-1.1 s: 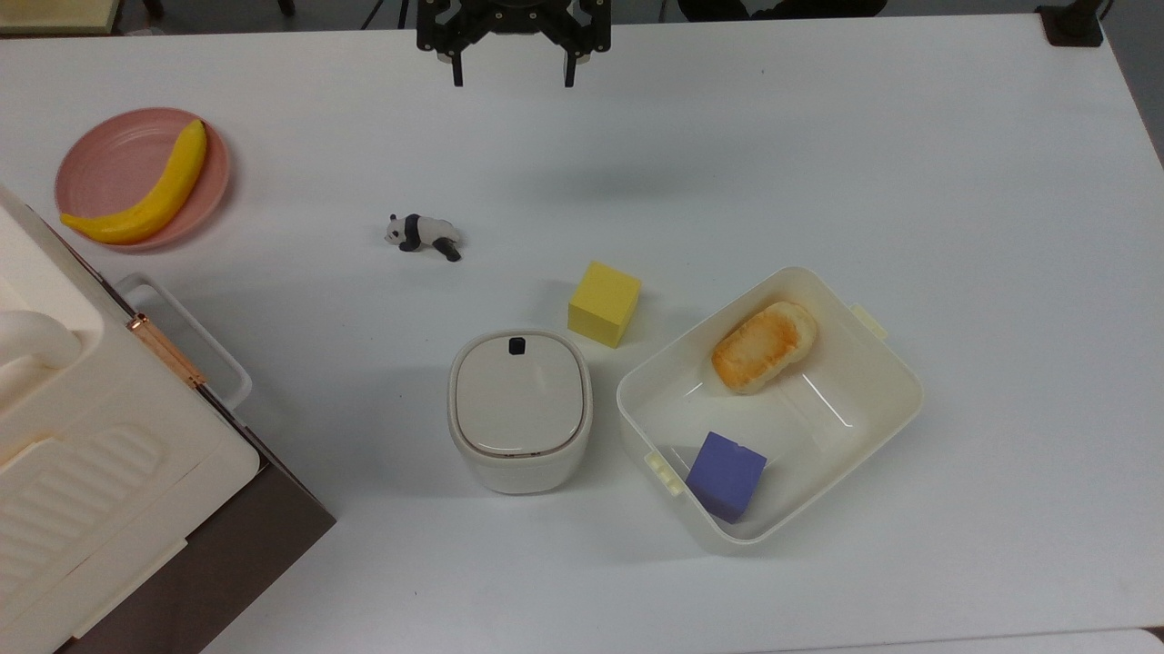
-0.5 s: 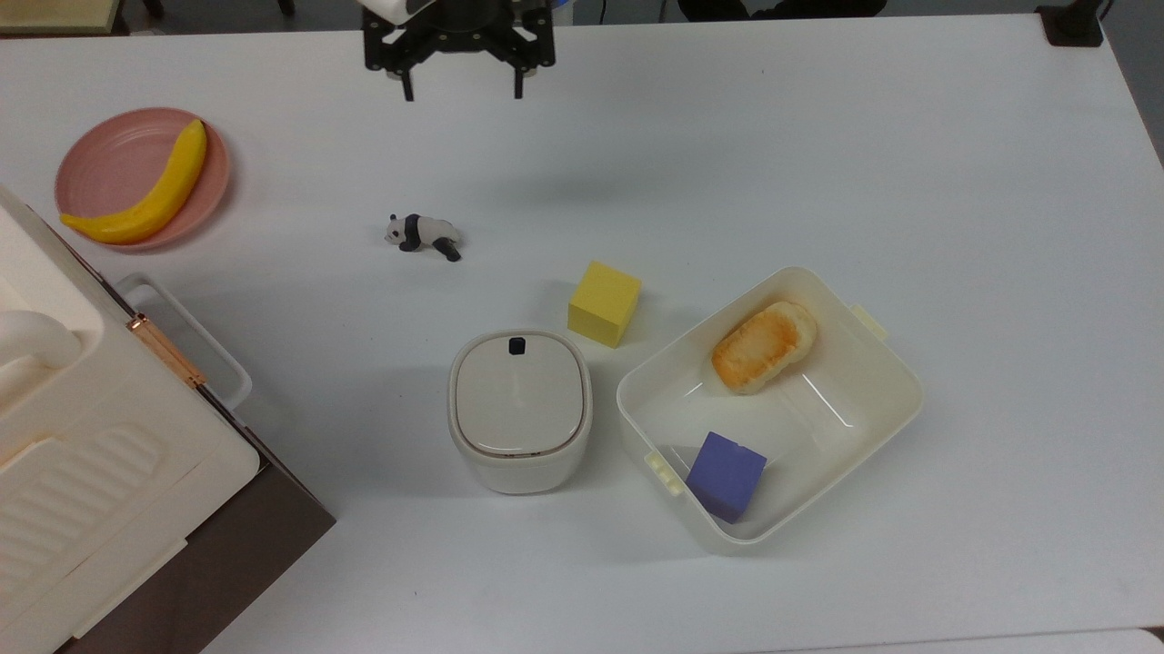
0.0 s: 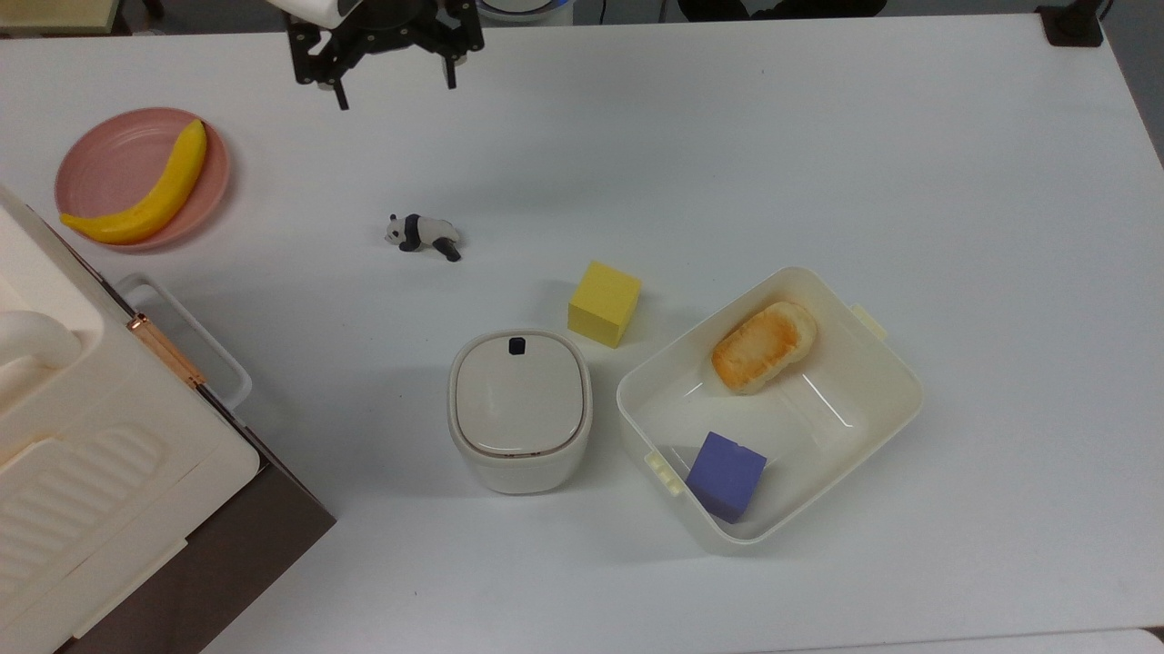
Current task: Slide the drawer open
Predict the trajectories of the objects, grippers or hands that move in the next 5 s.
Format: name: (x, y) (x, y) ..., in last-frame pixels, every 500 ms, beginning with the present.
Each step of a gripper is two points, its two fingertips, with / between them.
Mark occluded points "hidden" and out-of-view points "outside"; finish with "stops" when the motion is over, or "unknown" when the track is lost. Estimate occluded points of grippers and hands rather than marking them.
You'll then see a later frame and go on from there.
brown wooden drawer with white handle: (95, 411) (95, 411) (95, 411) (95, 411) (95, 411) (95, 411) (95, 411) (95, 411) (97, 408) (122, 386) (181, 334)
gripper: (350, 101)/(448, 84) (273, 185)/(367, 157) (189, 234)/(282, 202) (150, 301)/(240, 268) (172, 327)/(255, 295) (187, 338)/(261, 310) (183, 351)/(253, 327) (189, 349)/(224, 338) (200, 347)/(214, 342) (227, 323)/(240, 318) (293, 263)/(304, 258)

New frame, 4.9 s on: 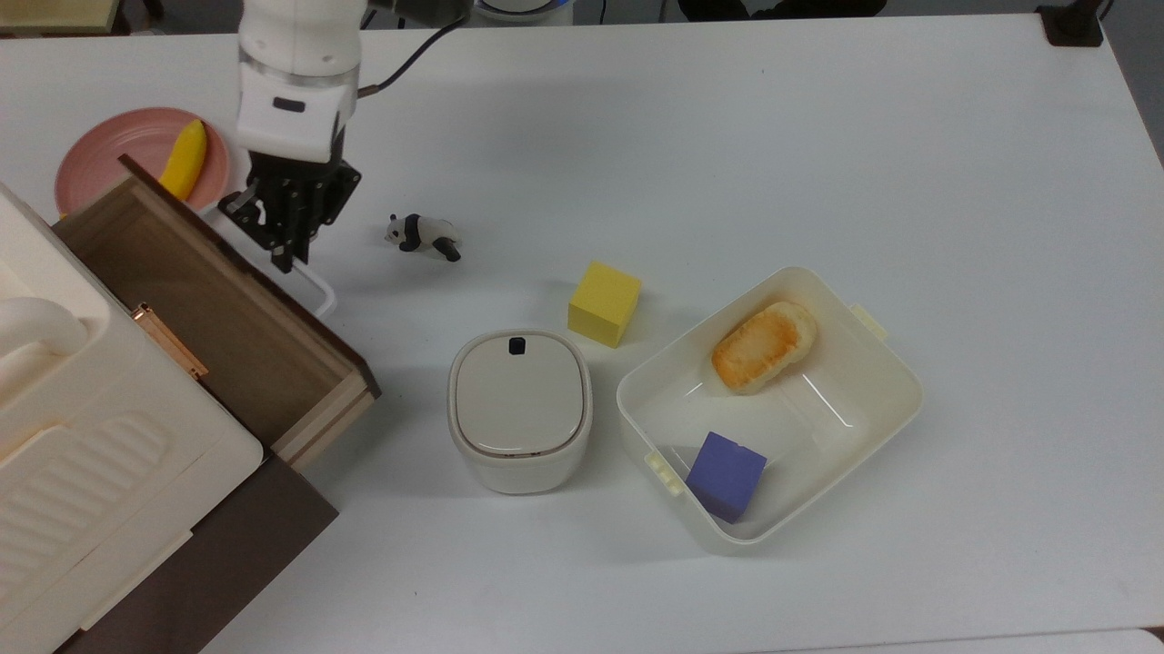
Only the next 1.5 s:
gripper: (283, 269)/(295, 264) (294, 257)/(320, 246) (316, 212)/(402, 193) (464, 138)/(554, 134)

